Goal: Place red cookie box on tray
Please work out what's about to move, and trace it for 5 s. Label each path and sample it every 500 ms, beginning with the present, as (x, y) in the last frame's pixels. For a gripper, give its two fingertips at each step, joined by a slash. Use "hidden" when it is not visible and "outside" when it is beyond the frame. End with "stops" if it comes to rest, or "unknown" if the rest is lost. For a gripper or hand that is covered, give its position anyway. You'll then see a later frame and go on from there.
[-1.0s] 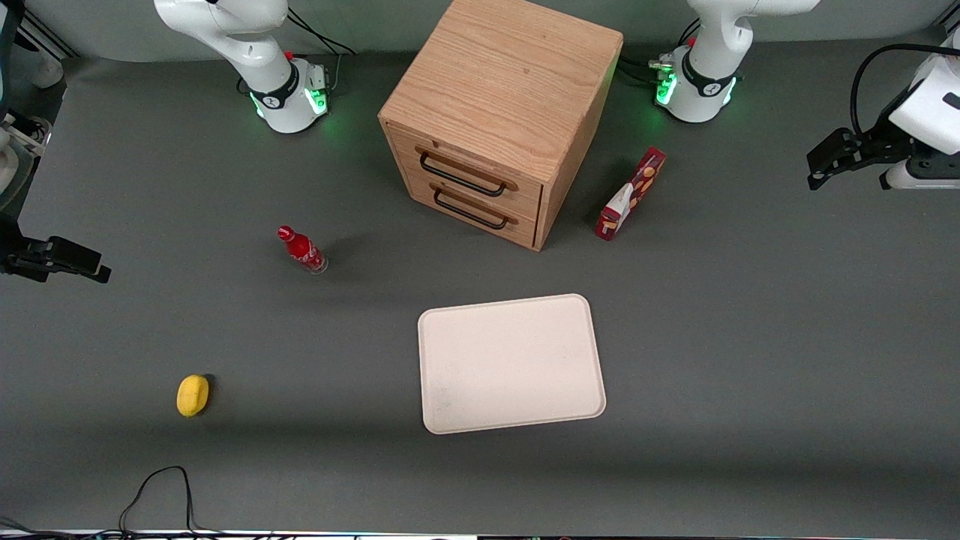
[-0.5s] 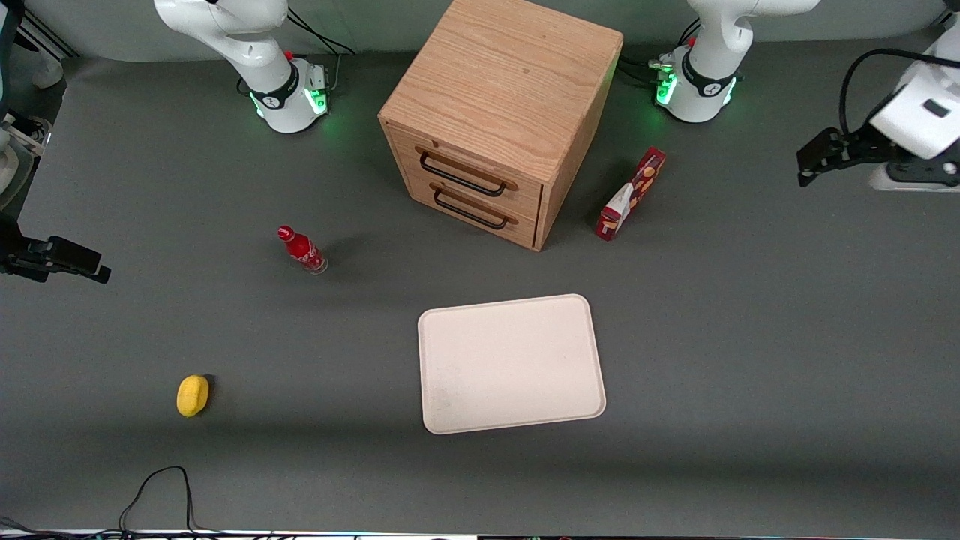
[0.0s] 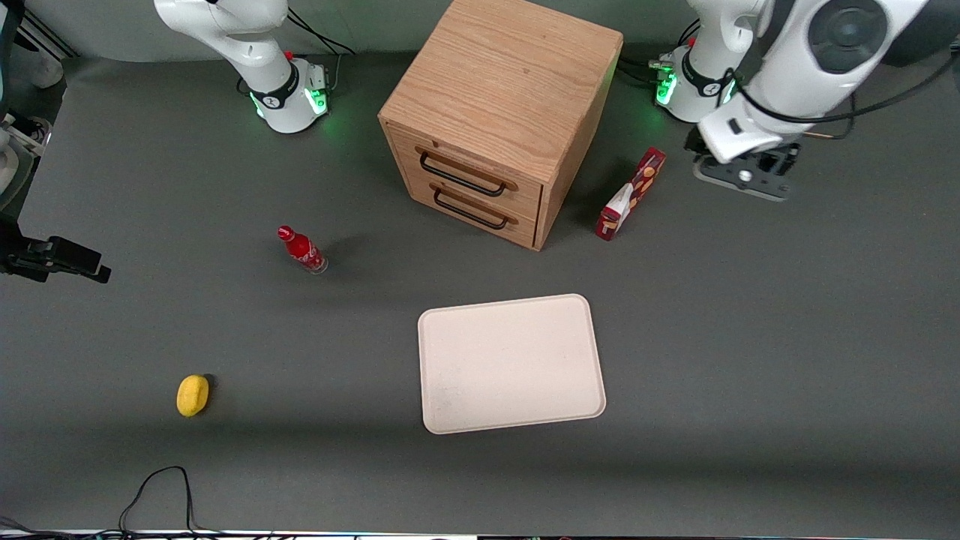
red cookie box: (630, 193) (630, 193) (630, 193) (630, 193) (633, 195) (637, 196) (642, 198) (669, 209) (673, 214) (595, 260) (573, 324)
gripper: (701, 159)/(753, 173) (659, 151)/(696, 176) (616, 156)/(648, 179) (608, 164)/(639, 187) (607, 169)/(635, 190) (624, 183)/(629, 187) (643, 191)/(644, 191) (678, 201)/(679, 201) (681, 205)/(682, 205) (589, 253)/(590, 253) (566, 322)/(567, 322)

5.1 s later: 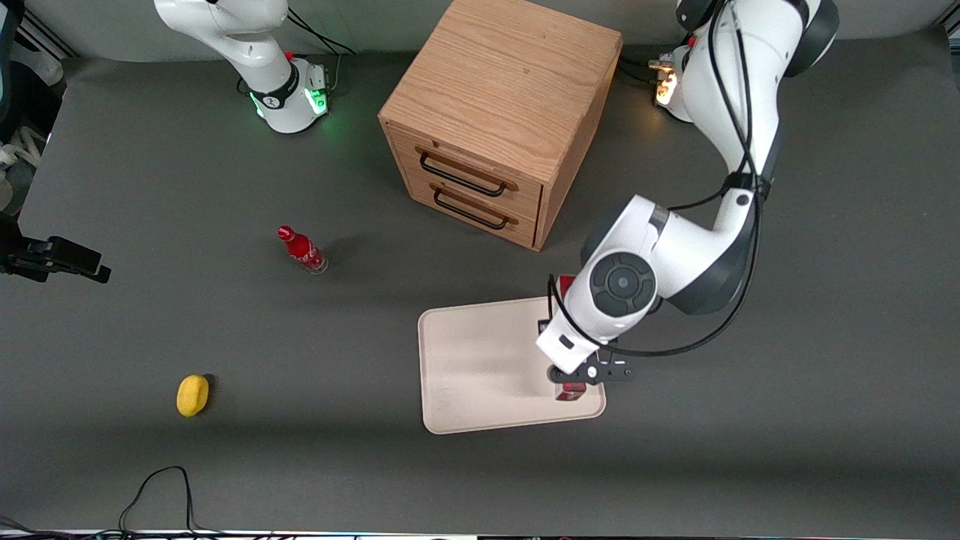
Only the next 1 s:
gripper: (568, 334)/(569, 334) (573, 348)/(574, 348) (565, 355)/(595, 350)

